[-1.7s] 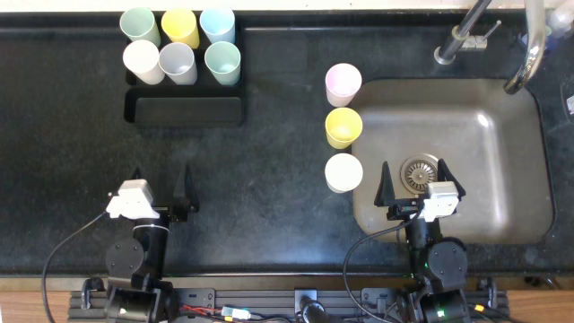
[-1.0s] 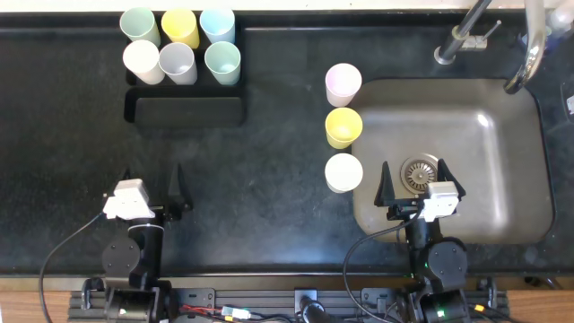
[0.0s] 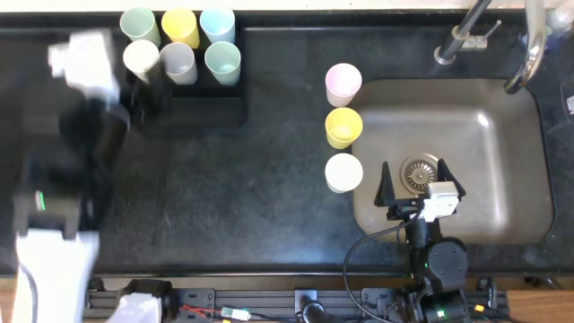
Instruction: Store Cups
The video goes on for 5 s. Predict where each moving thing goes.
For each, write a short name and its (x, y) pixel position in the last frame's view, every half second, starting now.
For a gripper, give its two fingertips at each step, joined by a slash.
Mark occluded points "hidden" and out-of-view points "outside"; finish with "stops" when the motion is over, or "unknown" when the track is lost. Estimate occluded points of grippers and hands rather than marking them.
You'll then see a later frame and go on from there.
pink cup: (343, 84) (343, 84) (343, 84) (343, 84) (342, 83) (332, 66) (205, 64) (141, 79) (140, 89) (141, 91) (141, 94)
robot's left gripper: (105, 57)/(163, 52) (271, 49)/(319, 51) (298, 64)/(342, 64) (308, 75)/(341, 75) (320, 78)/(331, 78) (318, 67)/(318, 67) (138, 37)/(139, 37) (115, 91)/(115, 91) (121, 92)/(121, 92) (122, 95)/(122, 95) (125, 98)/(127, 97)

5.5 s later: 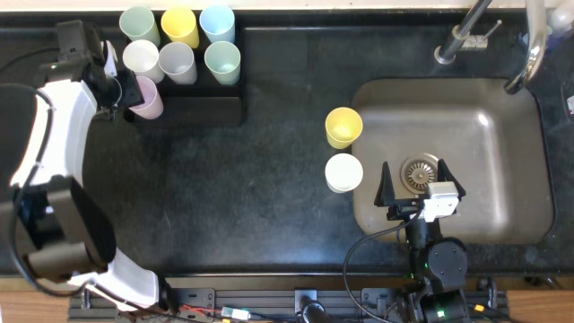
yellow cup: (343, 127) (343, 127) (343, 127) (339, 125) (335, 123) (275, 102) (182, 81) (174, 93) (175, 95) stops
robot's left gripper: (114, 102)/(137, 94) (191, 46)/(234, 38) (296, 100)/(333, 101) (309, 121)/(345, 121) (331, 126)/(331, 126) (263, 81)/(263, 81) (166, 104)/(167, 104) (170, 113)/(171, 113) (170, 113)/(170, 112) (177, 114)/(177, 113) (177, 112)/(177, 110)

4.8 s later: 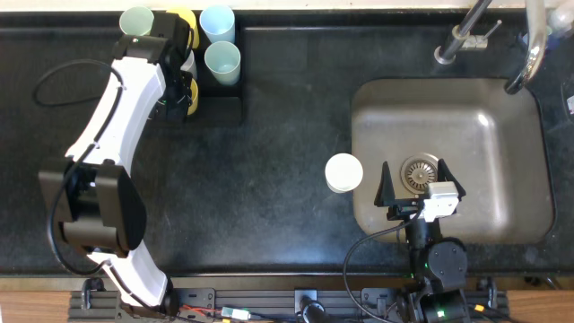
robot's left gripper: (177, 112)/(177, 110) (177, 114)/(177, 110) (174, 121)/(179, 97) (93, 41)/(128, 11) (64, 125)/(124, 115) (94, 154)/(146, 149) (126, 160)/(174, 158) (139, 167)/(184, 167) (142, 166)/(189, 168) stops

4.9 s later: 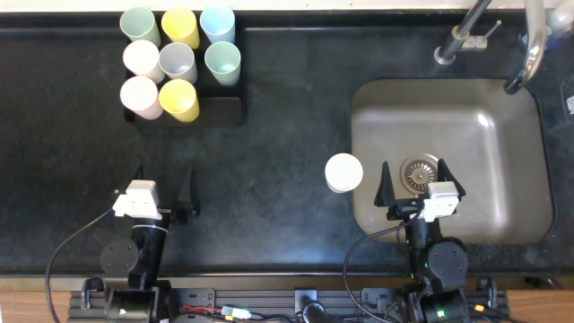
white cup: (343, 173) (343, 173) (343, 173) (343, 173) (343, 173) (343, 173) (343, 163) (325, 119) (286, 96) (233, 87) (232, 92)
robot's right gripper: (389, 164)/(441, 162) (389, 164)/(441, 162) (390, 162)/(442, 159) (380, 160)/(435, 149) (353, 182)/(397, 177) (356, 176)/(388, 174) (368, 172)/(370, 172) (356, 156)/(356, 156) (278, 65)/(278, 65) (253, 87)/(253, 87) (251, 91)/(251, 91)

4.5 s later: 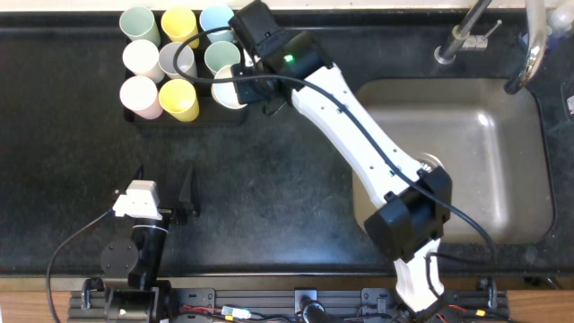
white cup: (233, 87) (232, 92) (231, 97) (228, 101) (222, 97) stops
robot's right gripper: (253, 87)/(253, 87) (251, 91)/(251, 91) (250, 98)/(250, 98) (247, 100)/(248, 100) (242, 101)/(247, 99) (239, 87)/(255, 81) (306, 70)/(343, 51) (375, 135)/(433, 117) (374, 167)/(426, 154) (389, 162)/(441, 158) (390, 164)/(441, 162)

